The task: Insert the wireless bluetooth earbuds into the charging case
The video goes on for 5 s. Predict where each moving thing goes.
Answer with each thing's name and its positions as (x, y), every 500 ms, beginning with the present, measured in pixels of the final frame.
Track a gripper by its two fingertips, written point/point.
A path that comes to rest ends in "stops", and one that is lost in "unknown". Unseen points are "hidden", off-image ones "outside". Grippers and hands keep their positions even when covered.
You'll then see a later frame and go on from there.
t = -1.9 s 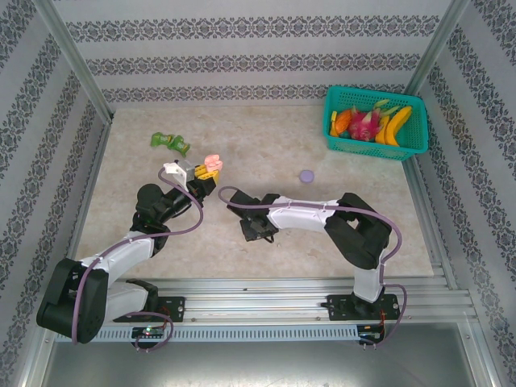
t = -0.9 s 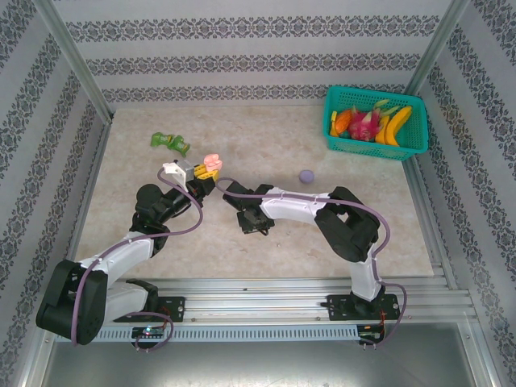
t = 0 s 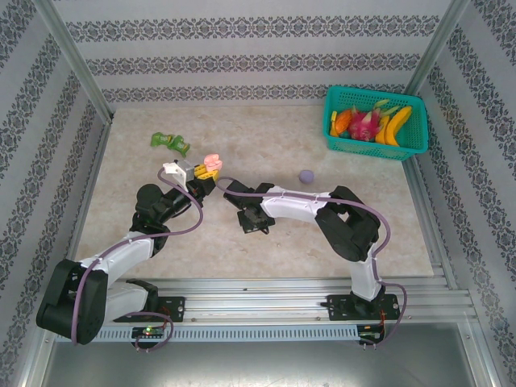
pink charging case: (213, 162) (213, 163) (214, 161) (228, 160) (241, 156) (247, 149) stops
robot's left gripper: (213, 168)/(217, 171) (214, 168)/(217, 171) (215, 167)/(219, 170) (226, 166)/(229, 170) (244, 163)/(246, 167) (247, 154)/(250, 158) stops
robot's right gripper: (254, 226)/(258, 225) (261, 226)/(264, 225) (265, 201)/(269, 201) (264, 162)/(268, 162) (257, 138)/(261, 138) (260, 137)/(263, 136) (259, 140)/(262, 139) (257, 141)/(260, 141) (258, 143)/(261, 142) (258, 144)/(260, 144) (257, 148)/(259, 148)

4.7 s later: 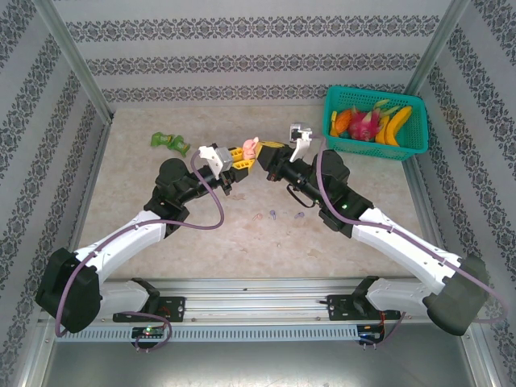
pink charging case: (251, 149) (250, 150) (244, 155) (235, 164) (227, 168) (219, 167) (217, 167) stops
pink earbud: (256, 141) (256, 146) hidden (302, 194) hidden hidden hidden hidden hidden hidden hidden
robot's left gripper: (251, 154)/(253, 159) (251, 154)/(254, 159) (242, 160)/(246, 164) (234, 172)/(238, 176) (227, 174)/(231, 177) (217, 172)/(221, 175) stops
robot's right gripper: (258, 145)/(260, 145) (258, 148)/(260, 147) (280, 152)/(289, 153) (299, 180)/(312, 186) (268, 188)/(281, 193) (253, 207)/(266, 209) (251, 216)/(263, 219) (250, 220)/(263, 223) (245, 206)/(258, 208) (248, 206)/(261, 205) (247, 213)/(259, 210)

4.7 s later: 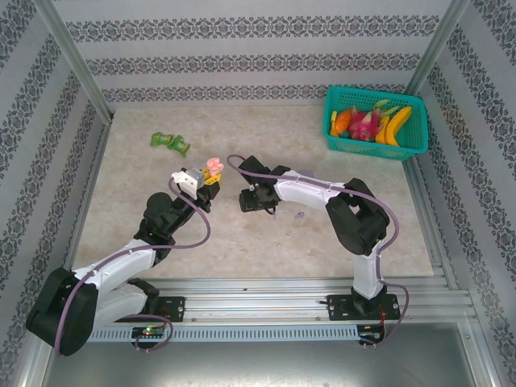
pink charging case: (214, 166) (214, 166) (215, 166) (215, 166) (216, 166) (217, 166) (221, 167) (237, 163) (248, 160) (249, 156) (249, 153)
robot's left gripper: (215, 171)/(219, 174) (215, 172)/(219, 174) (215, 172)/(219, 174) (216, 171)/(220, 174) (216, 172)/(221, 175) (217, 171)/(221, 174) (221, 171)/(225, 175) (236, 168)/(239, 172) (248, 165)/(250, 170) (249, 159)/(252, 164) (252, 161)/(255, 166)
robot's right gripper: (247, 207)/(259, 205) (248, 212)/(260, 209) (250, 212)/(259, 209) (251, 212)/(259, 210) (253, 212)/(258, 211) (260, 212)/(264, 211) (266, 178)/(270, 178) (262, 151)/(266, 152) (247, 149)/(250, 148) (253, 153)/(255, 152) (254, 151)/(256, 151)

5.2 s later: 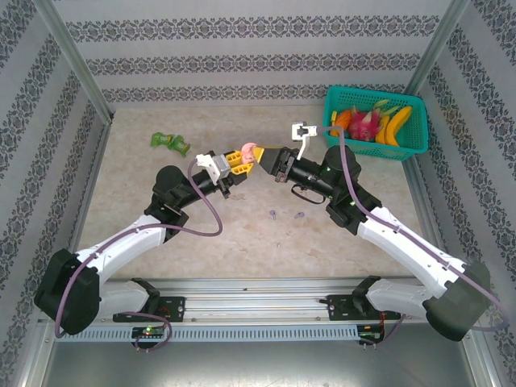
pink charging case: (249, 152) (249, 151) (248, 150) (249, 149) (249, 150) (247, 153) (244, 158) (242, 160) stops
pink earbud: (252, 153) (251, 152) (250, 151) (249, 151) (248, 153) (246, 156) (242, 161) (240, 163) stops
robot's left gripper: (249, 157)/(252, 162) (248, 156)/(251, 161) (248, 154)/(251, 159) (248, 153)/(251, 159) (249, 154)/(252, 159) (250, 159)/(253, 164) (245, 164)/(248, 169) (241, 164)/(244, 169) stops
robot's right gripper: (255, 151)/(257, 150) (259, 147)/(261, 146) (255, 148)/(257, 148) (254, 150)/(255, 150) (253, 152)/(254, 152) (251, 157)/(257, 157) (299, 152)/(309, 158) (305, 182)/(316, 191) (299, 188)/(309, 197) stops

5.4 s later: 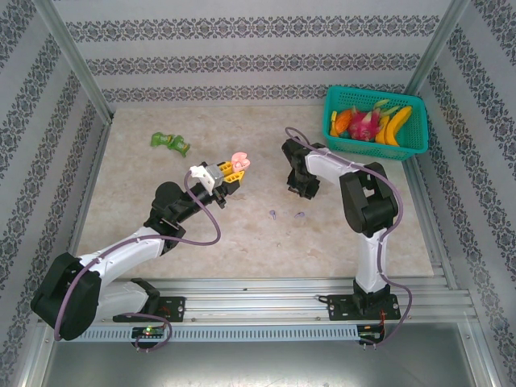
pink charging case: (240, 162) (240, 162) (240, 161) (240, 161) (240, 161) (240, 160) (240, 160) (240, 160) (241, 161) (244, 162) (253, 162)
pink earbud: (239, 165) (239, 165) (239, 165) (239, 164) (239, 164) (239, 163) (239, 163) (239, 163) (239, 164) (242, 165) (252, 164)
robot's left gripper: (239, 166)/(243, 171) (239, 166)/(243, 171) (239, 166)/(243, 171) (239, 166)/(243, 171) (239, 165)/(243, 170) (239, 165)/(243, 169) (239, 165)/(243, 169) (239, 165)/(243, 169) (240, 165)/(243, 169) (242, 167)/(245, 171) (252, 168)/(255, 173)
robot's right gripper: (298, 193)/(305, 196) (284, 192)/(290, 193) (282, 192)/(289, 192) (282, 192)/(290, 192) (284, 194)/(292, 193) (286, 194)/(292, 193) (287, 193)/(291, 193) (289, 189)/(292, 189) (290, 191)/(293, 192) (289, 179)/(292, 179) (296, 154)/(299, 155)

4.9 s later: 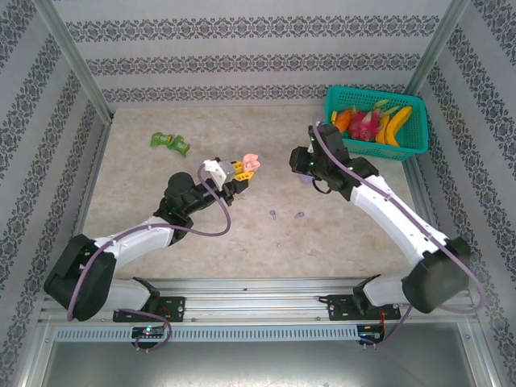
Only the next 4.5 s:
pink charging case: (251, 163) (264, 156) (276, 144) (277, 146) (277, 146) (277, 146) (276, 146) (276, 147) (275, 151) (274, 155)
pink earbud: hidden hidden hidden hidden hidden (280, 144) (278, 145) hidden hidden (277, 160)
pink earbud: (249, 165) (263, 160) (273, 148) (275, 149) (275, 149) (275, 149) (274, 149) (273, 150) (272, 154) (271, 159)
robot's left gripper: (249, 168)/(252, 172) (263, 162)/(265, 166) (274, 149)/(276, 154) (276, 151)/(279, 156) (276, 151)/(279, 156) (276, 151)/(279, 156) (275, 151)/(278, 156) (275, 151)/(278, 156) (275, 153)/(277, 158) (273, 162)/(275, 167)
robot's right gripper: (294, 158)/(298, 159) (298, 139)/(301, 140) (292, 138)/(295, 138) (288, 138)/(291, 138) (285, 140)/(288, 141) (283, 143)/(286, 143) (278, 145)/(281, 146) (277, 141)/(286, 143) (292, 130)/(303, 134) (273, 125)/(282, 128)

